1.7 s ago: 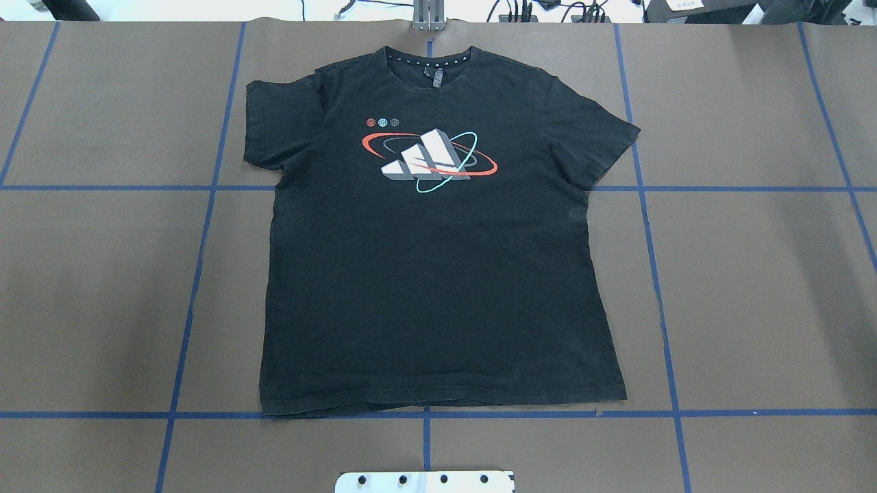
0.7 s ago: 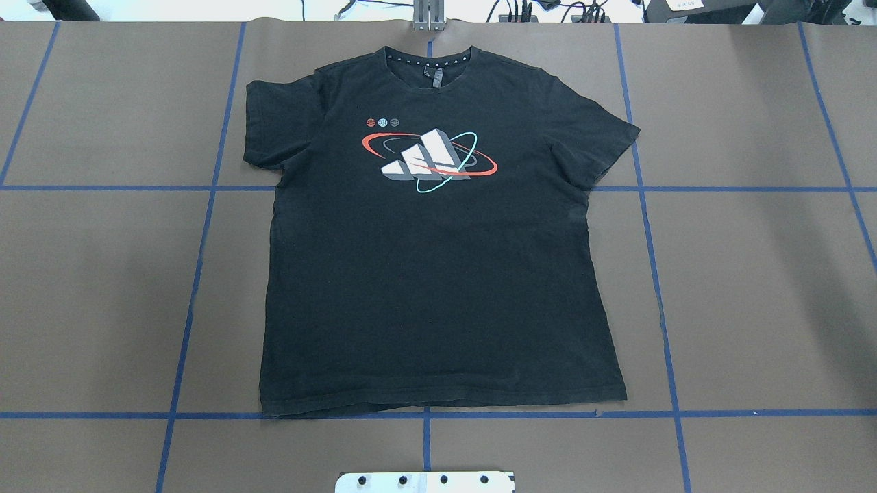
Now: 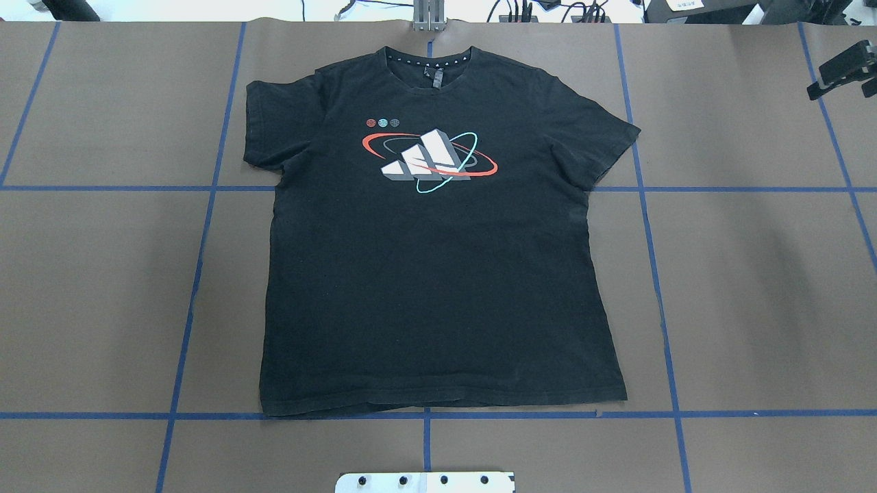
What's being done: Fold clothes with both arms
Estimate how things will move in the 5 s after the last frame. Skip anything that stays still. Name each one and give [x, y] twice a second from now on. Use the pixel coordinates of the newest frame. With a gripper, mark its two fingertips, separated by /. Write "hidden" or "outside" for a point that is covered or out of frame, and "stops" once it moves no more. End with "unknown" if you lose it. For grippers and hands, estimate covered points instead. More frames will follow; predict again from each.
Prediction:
robot's left gripper: outside [16, 43]/[63, 59] [86, 64]/[128, 67] [95, 61]/[136, 63] stops
robot's right gripper: [789, 94]/[836, 90] [699, 91]/[741, 88] [650, 100]/[691, 91] [618, 121]/[655, 111] [616, 132]/[648, 123] [619, 135]/[648, 127] [620, 133]/[642, 127] [621, 130]/[641, 125] [626, 130]/[637, 127] [630, 128]/[631, 128] [625, 117]/[625, 117]

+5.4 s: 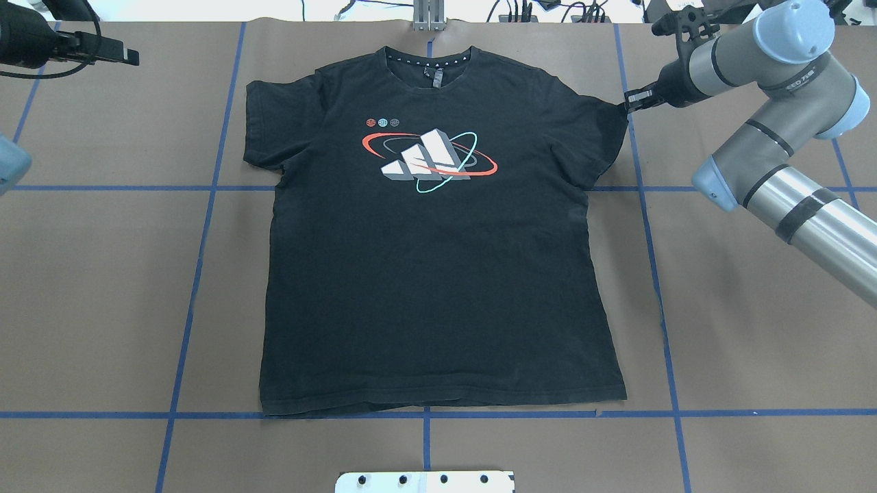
robot's left gripper: [95, 57]/[136, 59] [93, 57]/[134, 58] [89, 56]/[130, 58] [90, 56]/[131, 58] [138, 58]/[180, 58] [189, 58]/[232, 56] [216, 75]/[255, 75] [229, 86]/[265, 87] [237, 88]/[265, 88] [238, 88]/[265, 89] [244, 87]/[265, 87]
robot's right gripper: [609, 107]/[609, 107] [533, 98]/[533, 98] [473, 109]/[473, 109] [473, 109]/[479, 109] [444, 95]/[484, 99] [438, 84]/[484, 94] [438, 82]/[484, 94] [439, 81]/[485, 93] [440, 82]/[486, 94] stops

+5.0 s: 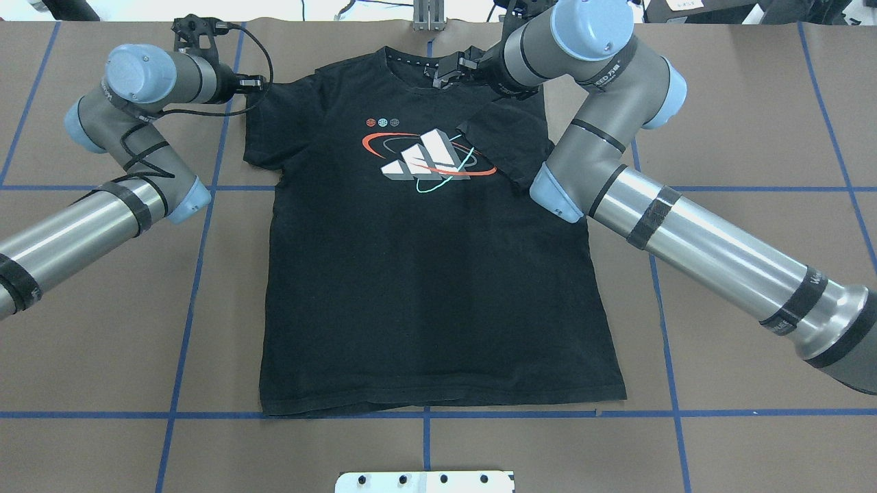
robot's left gripper: [244, 87]/[264, 87] [248, 85]/[266, 85] [251, 85]/[264, 85] [261, 82]/[261, 82] [278, 70]/[278, 70] [330, 78]/[330, 78] [400, 106]/[400, 106] [404, 98]/[404, 98] [375, 76]/[399, 63] [324, 43]/[363, 22] [310, 40]/[353, 34]
robot's right gripper: [445, 85]/[491, 96] [448, 86]/[493, 97] [450, 84]/[495, 95] [451, 84]/[496, 95] [454, 86]/[499, 97] [459, 88]/[503, 99] [470, 87]/[514, 98] stops

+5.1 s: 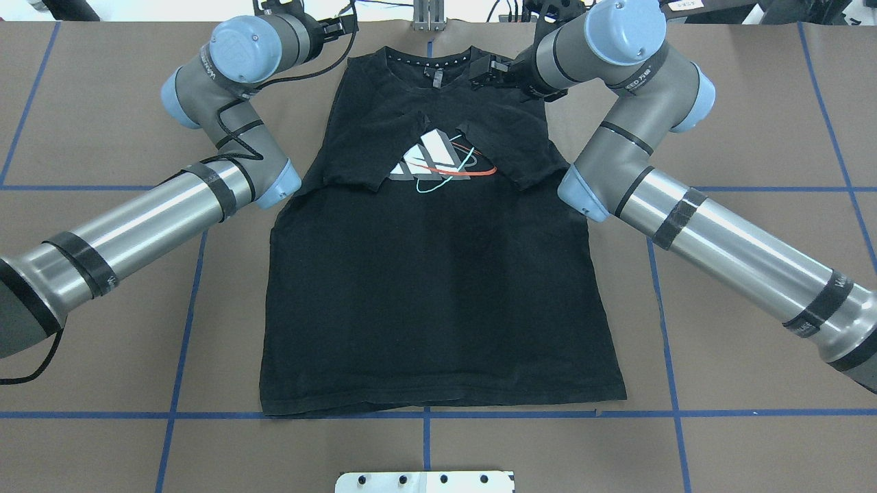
black printed T-shirt: [437, 244] [437, 244] [437, 244] [437, 244] [435, 241] [432, 238] [428, 234] stops
robot's left gripper: [314, 44]/[358, 40] [329, 60]/[370, 64] [332, 66]/[367, 72] [345, 77]/[369, 81] [352, 82]/[363, 83] [337, 61]/[337, 61] [310, 54]/[310, 54] [289, 49]/[309, 51] [270, 26]/[313, 26] [243, 49]/[286, 42] [189, 127]/[232, 118]
robot's right gripper: [476, 87]/[519, 98] [480, 89]/[524, 100] [487, 92]/[530, 103] [489, 89]/[531, 101] [490, 87]/[532, 99] [489, 87]/[532, 98] [489, 87]/[532, 98] [489, 86]/[532, 98] [487, 83]/[530, 96] [515, 73]/[558, 90] [583, 108]/[626, 131]

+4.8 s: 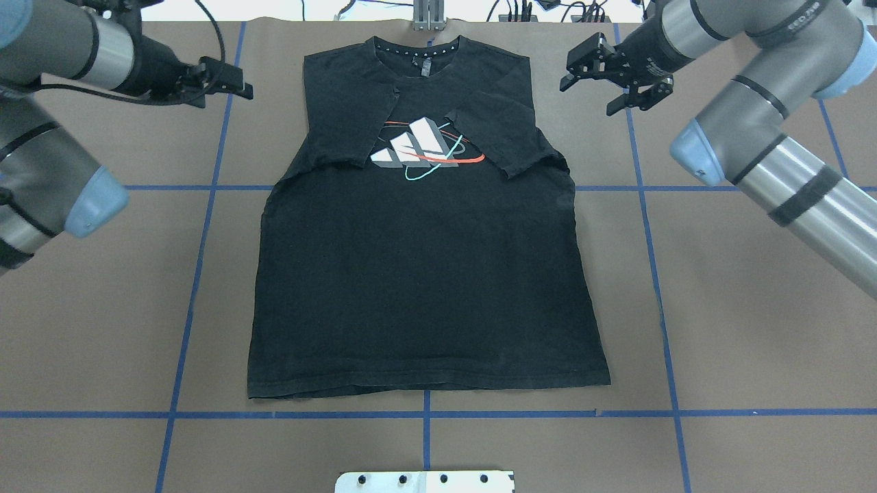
robot's left gripper: [210, 95]/[254, 88] [175, 164]/[218, 149] [206, 237]/[249, 222] [230, 265]/[274, 252] stops
robot's right gripper: [561, 89]/[603, 111] [600, 161]/[643, 181] [585, 269]/[632, 286] [577, 332]/[625, 345] [573, 360]/[622, 370] [573, 371]/[621, 381] [575, 373]/[614, 381] [578, 375]/[610, 381] [579, 374]/[611, 381] [584, 375]/[612, 381] [592, 377]/[605, 380]

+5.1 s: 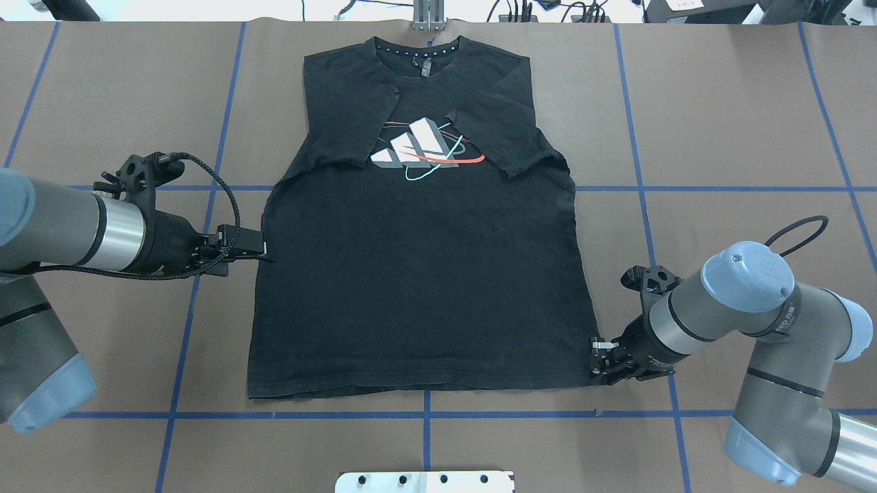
robot's left gripper: [230, 267]/[274, 255] [230, 267]/[274, 255] [230, 267]/[274, 254] [230, 267]/[274, 254] [230, 267]/[274, 254] [230, 267]/[274, 254] [232, 268]/[276, 255] [247, 312]/[292, 298] [253, 354]/[299, 339] [245, 368]/[291, 354] [243, 378]/[291, 364]
robot's right gripper: [592, 376]/[606, 380] [594, 376]/[612, 379] [595, 376]/[612, 380] [595, 377]/[613, 381] [596, 378]/[611, 381] [602, 379]/[602, 379] [602, 375]/[603, 375] [598, 371]/[599, 371] [597, 366]/[598, 366] stops

